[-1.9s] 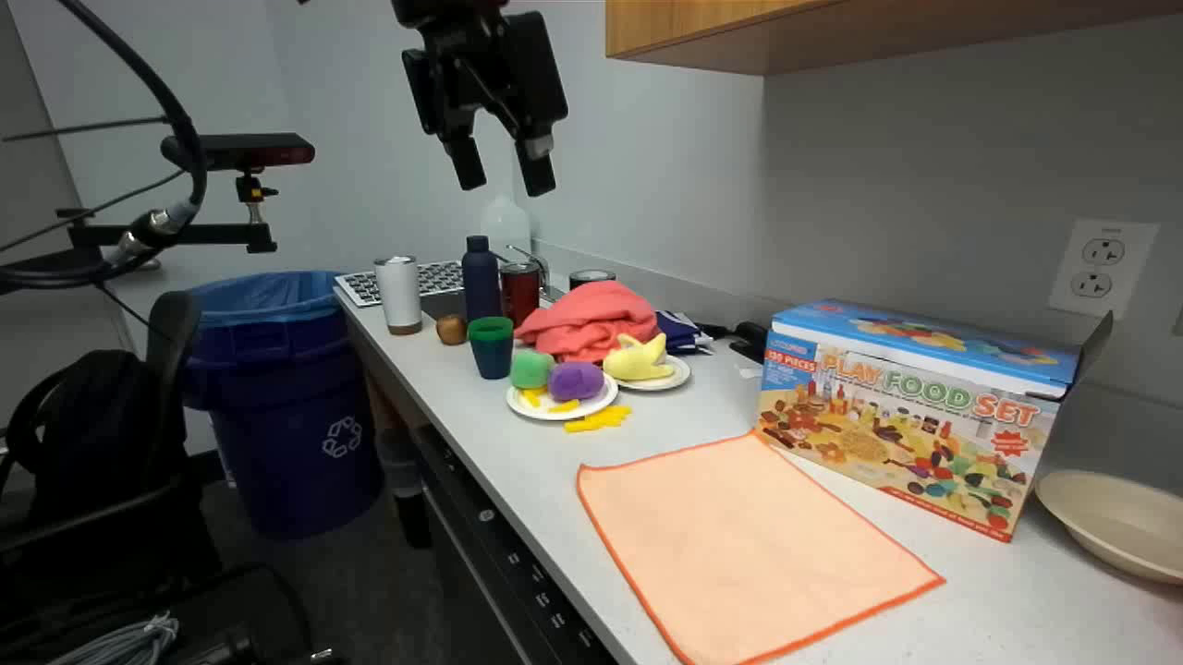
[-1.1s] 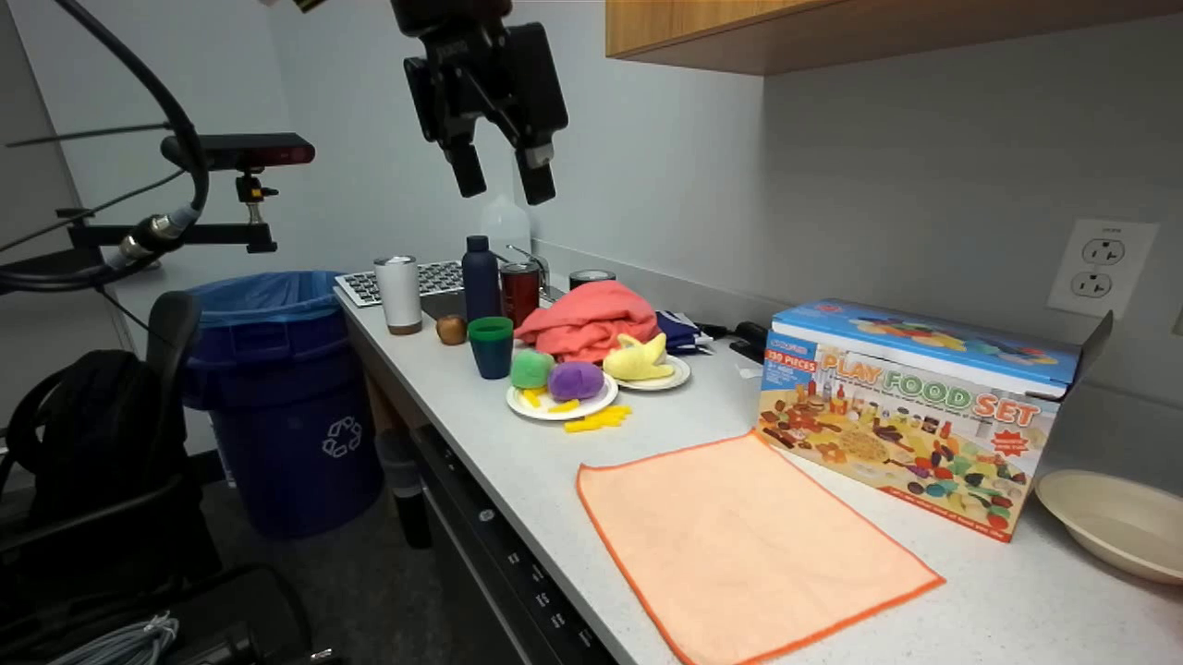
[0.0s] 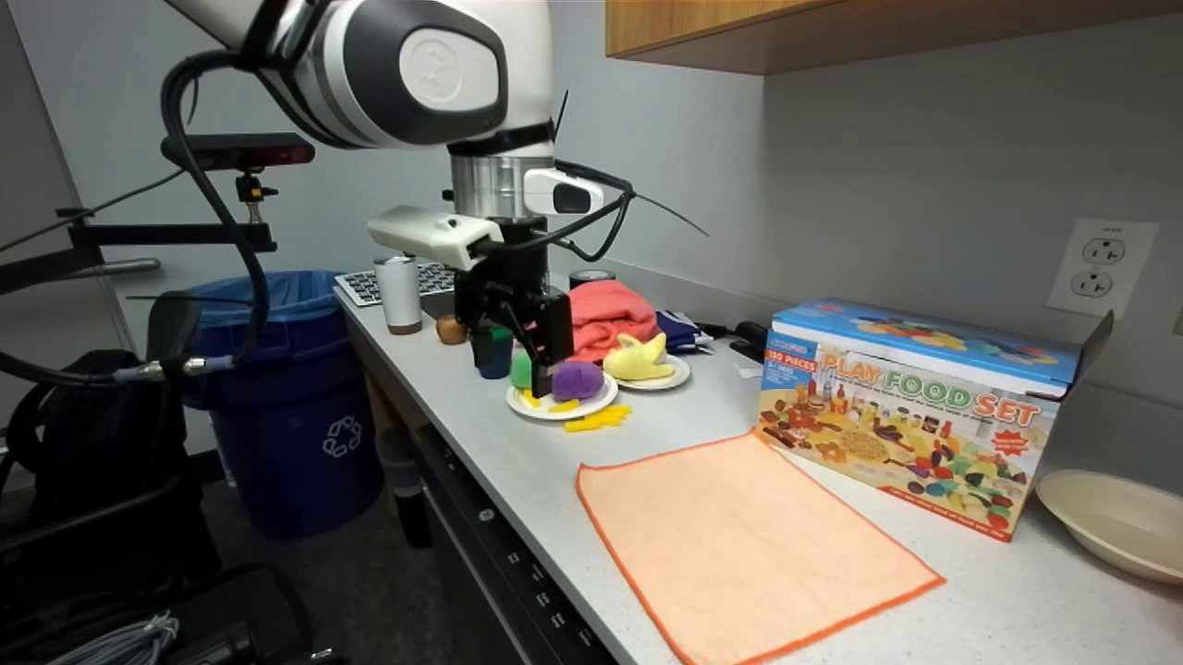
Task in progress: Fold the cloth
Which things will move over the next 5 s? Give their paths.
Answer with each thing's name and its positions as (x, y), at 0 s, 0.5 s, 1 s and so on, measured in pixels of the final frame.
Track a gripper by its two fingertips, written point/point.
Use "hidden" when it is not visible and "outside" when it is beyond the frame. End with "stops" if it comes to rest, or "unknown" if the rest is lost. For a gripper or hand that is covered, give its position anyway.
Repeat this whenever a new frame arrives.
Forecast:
peach cloth with orange trim: (739, 539) (739, 539) (739, 539) (739, 539) (739, 539) (736, 539) (721, 531) (683, 515) (658, 506) (669, 513) (678, 517)
gripper: (543, 392)/(489, 366) (544, 399)/(490, 374) (557, 437)/(502, 408) (578, 481)/(521, 452) (585, 485)/(528, 460) (598, 483)/(548, 464) (590, 471)/(574, 465) (548, 435)/(547, 435) (584, 407)/(582, 407) (648, 420)/(646, 421) (666, 418)/(664, 419)

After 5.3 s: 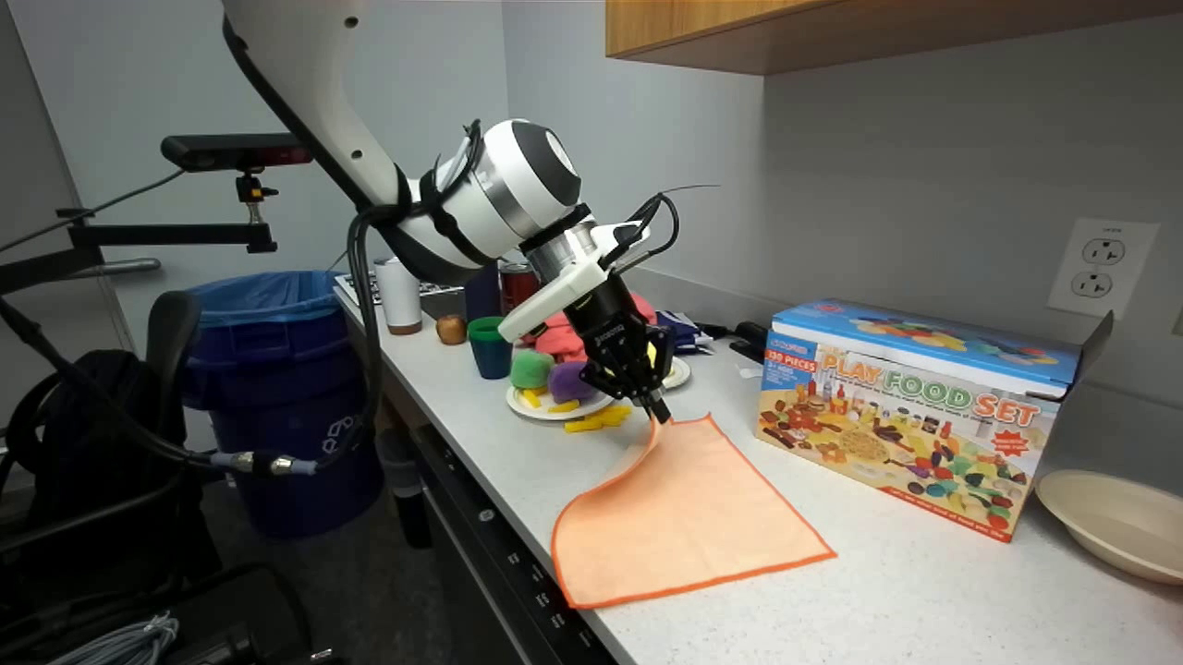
peach cloth with orange trim: (678, 517) (682, 521) (694, 525) (705, 528) stops
gripper: (665, 417)/(663, 418) (679, 424)/(678, 424) (762, 447)/(760, 448) (783, 454)/(757, 465) (846, 370)/(787, 417) (836, 336)/(769, 383) (797, 348)/(737, 381) (735, 400)/(682, 411) (650, 429)/(607, 412) (621, 486)/(581, 453) (622, 492)/(581, 458)

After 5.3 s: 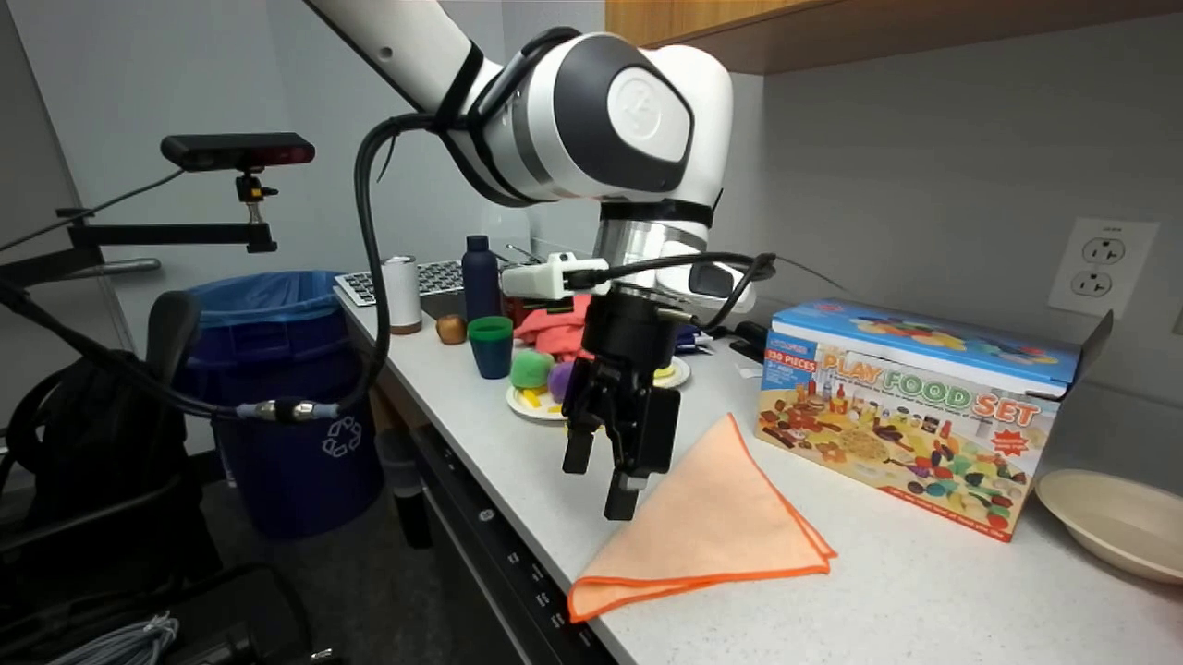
peach cloth with orange trim: (708, 526) (708, 526) (708, 526) (708, 526) (708, 526) (708, 526) (709, 526) (710, 526) (710, 525) (713, 520) (731, 509)
gripper: (621, 516)/(578, 475) (596, 571)/(551, 512) (584, 625)/(535, 555) (578, 640)/(529, 567) (583, 640)/(539, 575) (598, 649)/(554, 587) (596, 649)/(568, 612) (584, 628)/(582, 626) (574, 594)/(573, 592) (585, 545)/(584, 544) (621, 533)/(619, 532)

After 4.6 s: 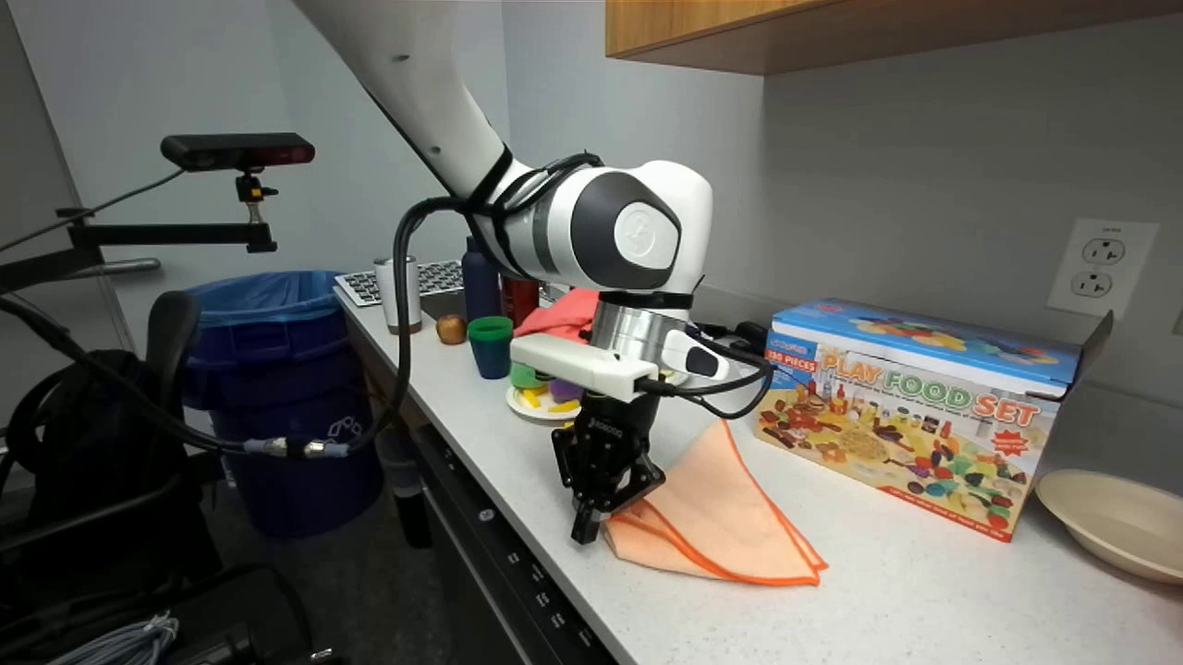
peach cloth with orange trim: (713, 519) (736, 507) (737, 501) (740, 497) (742, 492) (745, 487) stops
gripper: (586, 542)/(585, 541) (631, 527)/(629, 526) (643, 488)/(641, 488) (666, 474)/(664, 474) (690, 455)/(688, 455) (705, 441)/(703, 441) (712, 434)/(710, 434) (724, 430)/(704, 430) (740, 424)/(687, 424) (737, 430)/(677, 428) (763, 425)/(700, 423)

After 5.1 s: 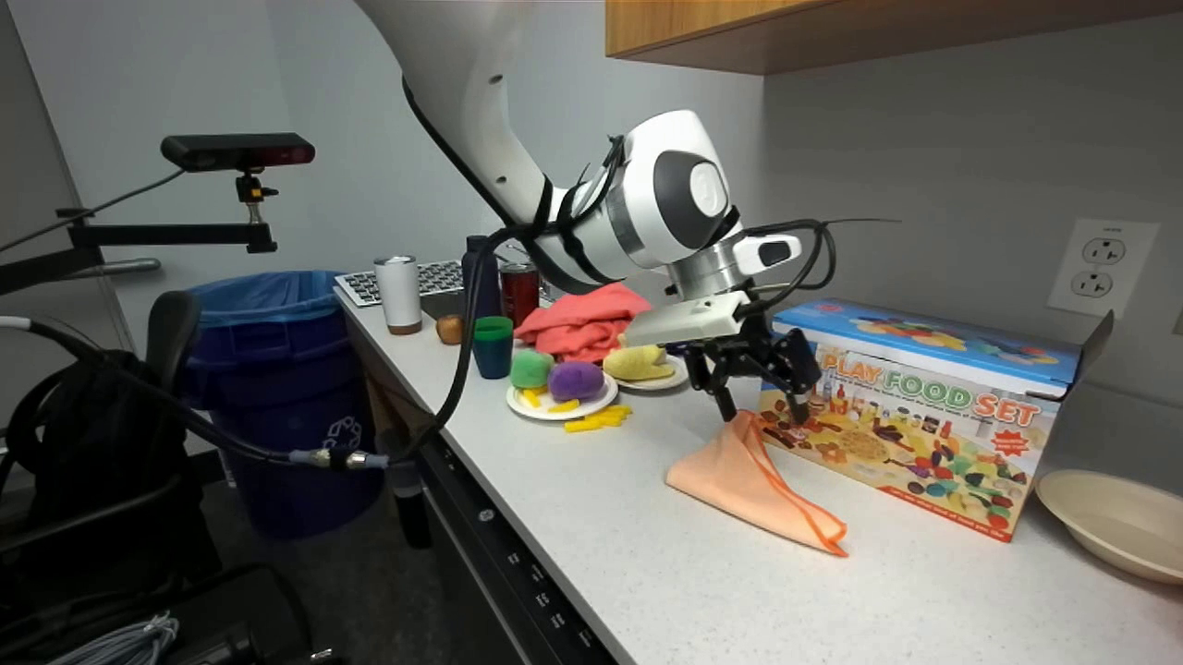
peach cloth with orange trim: (752, 484) (752, 484) (752, 484) (752, 484) (759, 492) (763, 494) (763, 475) (750, 459) (736, 462) (753, 462) (772, 463)
gripper: (799, 420)/(732, 418) (897, 455)/(819, 441) (905, 511)/(833, 476) (876, 565)/(820, 517) (865, 577)/(828, 539) (857, 561)/(853, 556) (854, 478)/(852, 477) (775, 397)/(773, 396) (721, 426)/(719, 426) (760, 426)/(759, 426) (778, 428)/(771, 427)

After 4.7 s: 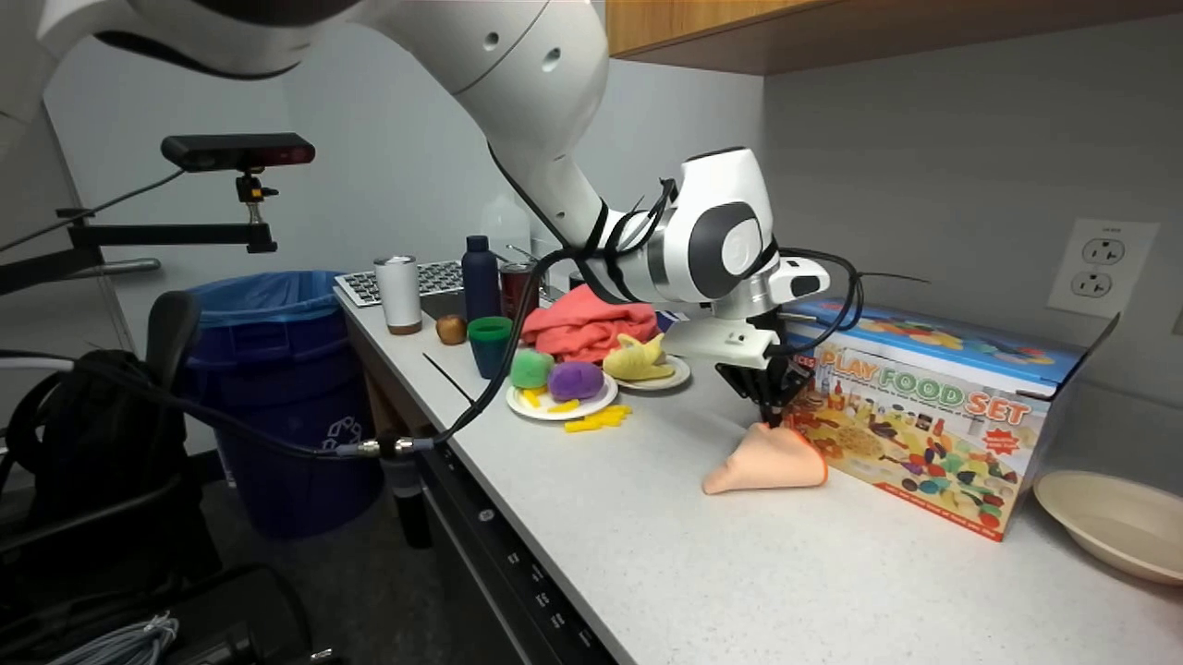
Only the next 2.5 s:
gripper: (774, 424)/(772, 423) (786, 431)/(763, 425) (808, 393)/(753, 381) (813, 350)/(754, 339) (766, 374)/(714, 358) (768, 353)/(714, 342)

